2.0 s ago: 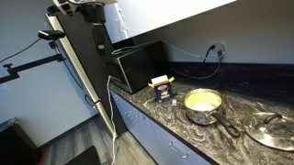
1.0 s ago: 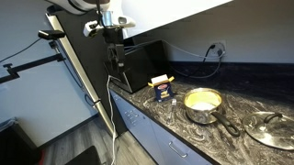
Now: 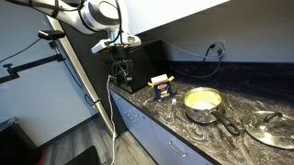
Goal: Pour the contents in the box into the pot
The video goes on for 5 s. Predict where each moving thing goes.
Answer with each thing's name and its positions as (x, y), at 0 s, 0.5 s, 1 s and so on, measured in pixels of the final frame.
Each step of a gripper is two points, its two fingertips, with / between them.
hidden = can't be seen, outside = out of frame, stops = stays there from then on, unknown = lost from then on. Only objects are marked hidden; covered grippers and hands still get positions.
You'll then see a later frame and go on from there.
gripper: (130, 86)/(121, 85) (133, 98)/(121, 102) (137, 103)/(123, 111) (139, 104)/(125, 113) (145, 96)/(134, 108) (148, 91)/(141, 103) (147, 91)/(145, 100) (145, 92)/(147, 98) (148, 92)/(150, 99) (151, 93)/(153, 100) (154, 93)/(156, 98)

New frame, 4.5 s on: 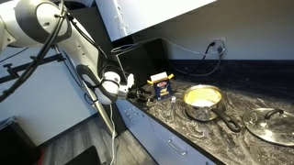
blue pasta box: (162, 88) (162, 88) (162, 88) (162, 88) (162, 86) (160, 83) (160, 78) (168, 79) (174, 80) (175, 76) (175, 73)
gripper: (151, 94)/(153, 100) (153, 93)/(156, 98) (156, 93)/(159, 98) (158, 94)/(161, 99) (160, 94)/(162, 96) (159, 92)/(160, 95) (158, 85)/(158, 89) (164, 85)/(162, 90) (167, 84)/(165, 90) (165, 80)/(162, 85) (163, 72)/(160, 78)

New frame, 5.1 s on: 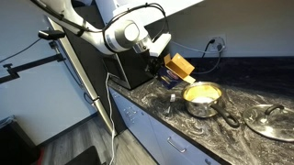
blue pasta box: (175, 72) (177, 74) (179, 72) (182, 71) (184, 71) (185, 70) (186, 68) (184, 67) (184, 67) (183, 68) (181, 67)
gripper: (163, 73)/(160, 78) (165, 73)/(161, 78) (168, 68)/(164, 73) (169, 66)/(164, 71) (172, 64)/(167, 69) (174, 61)/(168, 66) (175, 57)/(169, 62) (174, 55)/(168, 60) (174, 55)/(168, 60) (173, 56)/(167, 61) (168, 62)/(163, 67)

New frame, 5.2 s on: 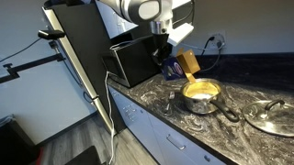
blue pasta box: (179, 66) (176, 63) (173, 60) (170, 64) (168, 68) (166, 73) (164, 78) stops
gripper: (167, 62)/(163, 67) (166, 63)/(163, 68) (164, 66)/(162, 70) (162, 71)/(162, 75) (161, 76)/(163, 80) (161, 83)/(163, 86) (160, 84)/(162, 88) (155, 82)/(158, 88) (150, 79)/(152, 85) (142, 72)/(142, 77) (137, 63)/(135, 67)

